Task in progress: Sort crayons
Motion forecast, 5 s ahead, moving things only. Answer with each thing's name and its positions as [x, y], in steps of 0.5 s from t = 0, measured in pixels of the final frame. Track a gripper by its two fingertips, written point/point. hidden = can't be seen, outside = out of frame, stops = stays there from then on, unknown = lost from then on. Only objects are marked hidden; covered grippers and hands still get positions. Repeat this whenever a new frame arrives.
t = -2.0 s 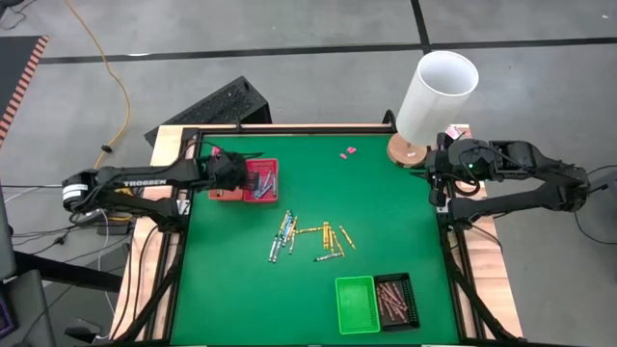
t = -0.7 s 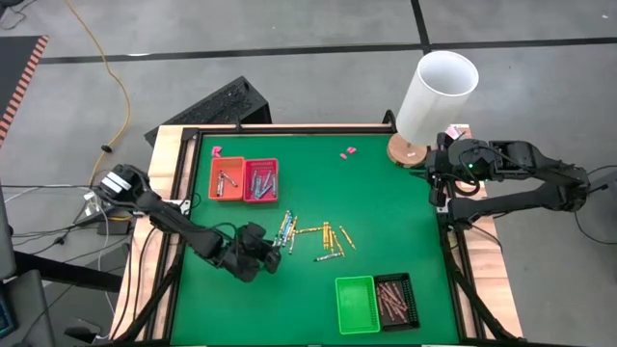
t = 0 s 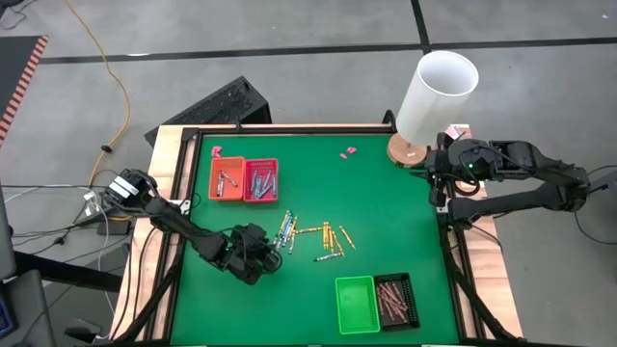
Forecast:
white crayon: [273, 249] [273, 249] [273, 249] [273, 249] [273, 249] [272, 248] [259, 242] [250, 238] [249, 237] hidden [245, 234]
yellow crayon: [283, 222] [283, 222] [283, 222] [283, 222] [283, 222] [283, 222] [277, 219] [272, 217] stops
robot's left gripper: [271, 241]/[276, 245] [271, 239]/[276, 243] [270, 237]/[275, 241] [269, 237]/[274, 241] [271, 240]/[276, 244] [272, 240]/[277, 244] [272, 239]/[278, 243] [267, 240]/[273, 243] [270, 243]/[277, 247] [243, 229]/[250, 233] [241, 231]/[248, 234]

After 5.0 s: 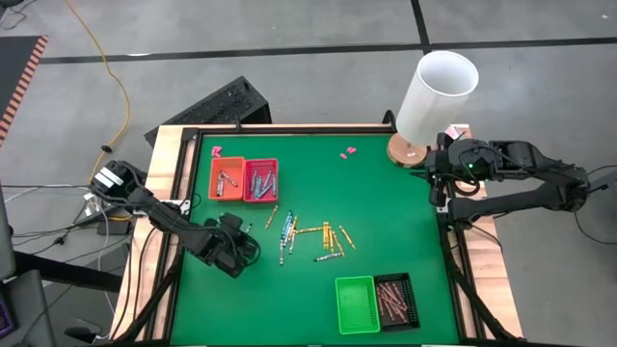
robot's left gripper: [241, 231]/[248, 234] [244, 234]/[250, 237] [246, 238]/[246, 238] [260, 237]/[260, 237] [260, 206]/[260, 206] [240, 183]/[240, 183] [243, 186]/[243, 186] [235, 177]/[235, 177] [228, 177]/[229, 177] [228, 179]/[234, 179] [239, 175]/[248, 177]
robot's right gripper: [410, 174]/[410, 169] [410, 174]/[410, 169] [410, 174]/[410, 169] [409, 174]/[410, 169] [409, 176]/[409, 172] [445, 176]/[445, 171] [452, 183]/[451, 178] [437, 187]/[437, 182] stops

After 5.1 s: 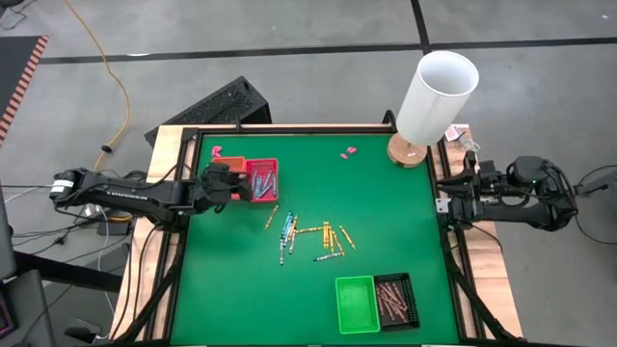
robot's left gripper: [242, 174]/[251, 176] [264, 191]/[269, 199] [275, 218]/[280, 227] [285, 222]/[293, 230] [272, 230]/[282, 236] [274, 243]/[284, 248] [277, 251]/[287, 256] [279, 253]/[289, 258] [281, 254]/[286, 256] [283, 257]/[284, 257] [289, 257]/[289, 258]

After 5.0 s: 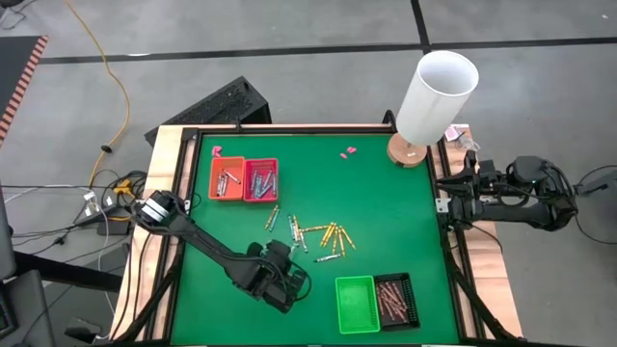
white crayon: [291, 254] [256, 197] [228, 176] hidden hidden hidden [226, 184] stops
yellow crayon: [271, 217] [271, 217] [271, 217] [271, 217] [271, 217] [271, 217] [271, 217] [271, 217] [274, 218] [279, 220] [287, 224]
robot's left gripper: [289, 257]/[289, 258] [254, 203]/[254, 203] [227, 179]/[228, 179] [231, 180]/[232, 180] [228, 178]/[235, 179] [263, 190]/[269, 195] [262, 208]/[269, 214] [268, 216]/[275, 221] [267, 220]/[274, 225] [273, 225]/[273, 225] [285, 229]/[285, 229]

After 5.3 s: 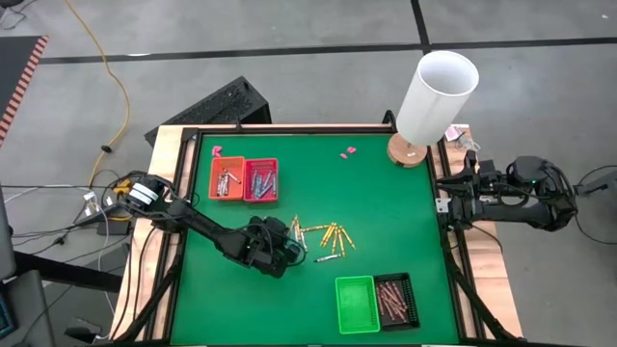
yellow crayon: [292, 227] [291, 228] [291, 228] [291, 228] [291, 228] [293, 228] [291, 220] [288, 209] [305, 219] [338, 247] [360, 276]
blue crayon: hidden [281, 227] hidden hidden hidden hidden hidden [276, 246] stops
robot's left gripper: [291, 229]/[291, 229] [293, 227]/[294, 227] [280, 221]/[289, 226] [279, 222]/[287, 226] [282, 226]/[285, 228] [287, 228]/[287, 228] [294, 225]/[295, 225] [283, 201]/[284, 201] [310, 220]/[311, 221] [343, 244]/[343, 245] [369, 281]/[369, 282]

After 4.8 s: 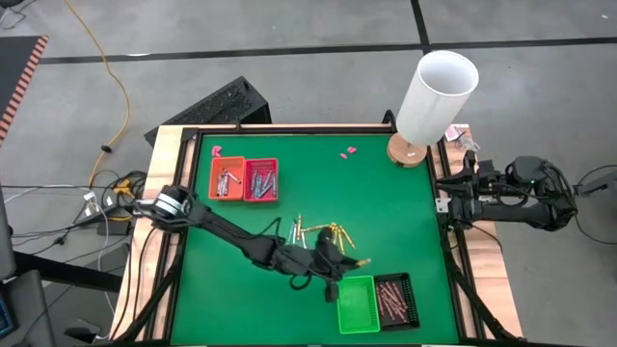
yellow crayon: [359, 264] [362, 295] [361, 301] stops
robot's left gripper: [359, 264]/[359, 265] [370, 301]/[369, 302] [357, 308]/[356, 309] [359, 305]/[356, 310] [364, 264]/[365, 275] [296, 236]/[302, 243] [270, 242]/[278, 245] [271, 241]/[278, 244] [273, 239]/[280, 241] [275, 241]/[282, 243] [275, 244]/[282, 246]

